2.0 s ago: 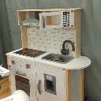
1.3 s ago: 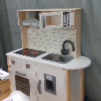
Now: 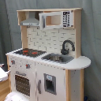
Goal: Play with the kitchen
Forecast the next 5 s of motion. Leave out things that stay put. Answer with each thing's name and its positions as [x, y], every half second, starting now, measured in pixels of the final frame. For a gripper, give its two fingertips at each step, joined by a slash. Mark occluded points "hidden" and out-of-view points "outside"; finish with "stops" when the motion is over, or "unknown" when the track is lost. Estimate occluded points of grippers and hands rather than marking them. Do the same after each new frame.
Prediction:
white robot gripper: [4, 64]/[10, 71] [5, 66]/[12, 74] [6, 68]/[12, 77] [7, 70]/[13, 80] [8, 72]/[13, 82] [9, 73]/[15, 83] [12, 74]/[16, 85] [13, 75]/[17, 85] [15, 76]/[19, 86] [18, 75]/[20, 86] [20, 74]/[21, 84]

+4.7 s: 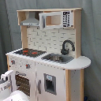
white toy oven door with window: [23, 86] [23, 86] [23, 86] [23, 86] [23, 86] [22, 86] [22, 86] [20, 88] [18, 88] [15, 89] [13, 89]
white robot gripper: [18, 75]/[20, 85] [21, 73]/[22, 84] [23, 73]/[23, 82] [24, 73]/[24, 79] [24, 74]/[24, 76] [24, 74]/[24, 76] [23, 74]/[23, 76] [20, 76]/[20, 77] [17, 76]/[17, 78] [14, 77]/[14, 79] [11, 76]/[12, 79]

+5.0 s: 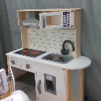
white robot gripper: [11, 76]/[12, 79] [11, 76]/[12, 82] [10, 74]/[11, 84] [6, 71]/[9, 82] [2, 66]/[6, 77] [0, 62]/[3, 73] [0, 58]/[3, 69] [0, 55]/[4, 66] [1, 53]/[5, 64] [2, 52]/[5, 64] [4, 53]/[6, 65]

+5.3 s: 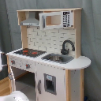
white robot gripper: [5, 53]/[7, 65] [8, 53]/[9, 64] [10, 55]/[10, 64] [12, 58]/[10, 66] [14, 61]/[11, 67] [17, 63]/[15, 69] [20, 64]/[19, 70] [21, 67]/[21, 72] [22, 69]/[22, 74] [22, 71]/[23, 76] [22, 72]/[24, 77]

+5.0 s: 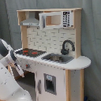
white robot gripper: [22, 72]/[24, 77] [22, 72]/[24, 77] [22, 73]/[24, 78] [19, 73]/[22, 79] [15, 74]/[18, 80] [11, 74]/[13, 81] [8, 74]/[9, 81] [8, 73]/[9, 80] [9, 72]/[9, 79] [11, 71]/[10, 79] [12, 71]/[11, 79]

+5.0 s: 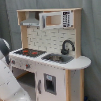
white robot gripper: [12, 71]/[11, 79] [13, 71]/[11, 78] [13, 70]/[12, 77] [15, 69]/[13, 77] [17, 68]/[15, 76] [18, 65]/[16, 73] [19, 62]/[17, 69] [17, 60]/[16, 67] [15, 58]/[15, 65] [13, 56]/[14, 63] [12, 55]/[14, 62]

